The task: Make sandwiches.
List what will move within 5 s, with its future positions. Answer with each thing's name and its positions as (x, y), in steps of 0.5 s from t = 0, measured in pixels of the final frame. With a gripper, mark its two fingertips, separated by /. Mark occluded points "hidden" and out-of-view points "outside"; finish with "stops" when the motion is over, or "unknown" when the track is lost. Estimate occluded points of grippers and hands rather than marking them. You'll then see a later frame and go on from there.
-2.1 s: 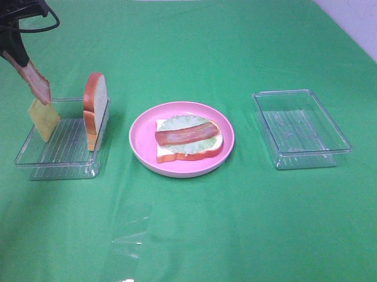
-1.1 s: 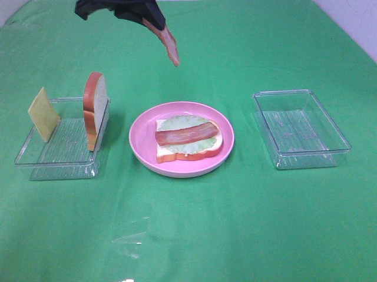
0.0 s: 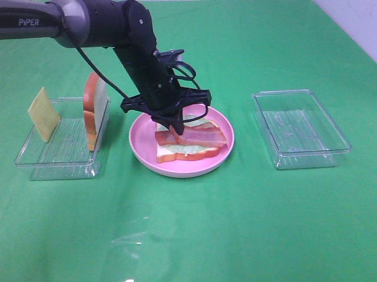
bacon strip: (197, 136) (188, 133) (184, 132) stops
black robot gripper: (177, 134)/(181, 135) (153, 131)/(192, 133) (145, 115)/(197, 117) (119, 48)/(175, 60) (84, 5)/(143, 11) (19, 36)/(61, 41) (0, 52)/(18, 56) (0, 64)/(24, 67) (0, 89)/(40, 91) (3, 108)/(53, 108) (13, 116)/(58, 115)

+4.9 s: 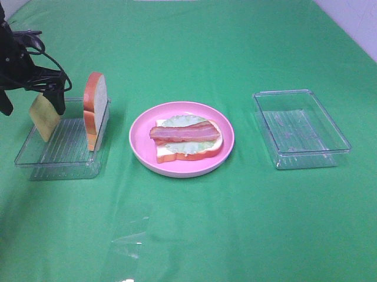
yellow cheese slice: (44, 115) (44, 115) (43, 100) (40, 64) (38, 28) (58, 19) (113, 7) (172, 26) (215, 62) (210, 100) (197, 114)
black robot gripper: (8, 115)/(61, 115) (25, 117)/(50, 116) (34, 104)/(42, 102) (31, 66)/(38, 65) (28, 28)/(34, 27) (49, 18)/(54, 17) (103, 4)/(109, 5) (165, 27)/(170, 27) (211, 65)/(216, 65) (206, 102)/(210, 103) (193, 114)/(197, 115)

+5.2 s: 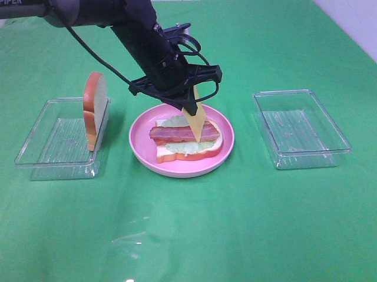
yellow cheese slice: (194, 114) (196, 128) (191, 136) (186, 136) (181, 137) stops
white bread slice: (95, 110) (95, 110) (95, 110) (95, 110) (95, 110) (95, 110) (95, 110) (95, 110) (94, 110) (92, 108) (89, 82)
black robot gripper: (190, 115)/(194, 115) (185, 129)/(189, 131) (171, 117)/(187, 120) (156, 87)/(191, 93) (141, 58)/(195, 66) (100, 62)/(156, 66) (59, 65)/(117, 66) (61, 88)/(115, 88) (74, 103)/(109, 104) (83, 99)/(98, 101) (77, 71)/(93, 73)

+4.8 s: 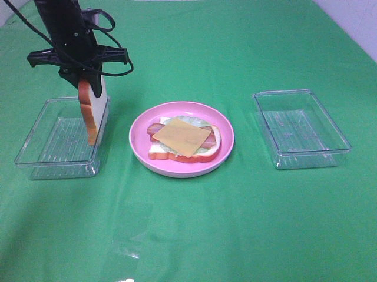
white bread slice: (92, 105) (83, 47) (121, 38) (173, 67) (196, 108) (189, 123) (178, 130) stops
black robot gripper: (83, 96)/(98, 98) (68, 34)/(85, 35) (104, 27)/(119, 25) (157, 57)/(171, 55) (180, 98)/(193, 97) (168, 114)/(184, 113) (136, 119)/(186, 118) (111, 86)/(164, 91) (51, 42)/(95, 53) (0, 62)/(6, 67) outside

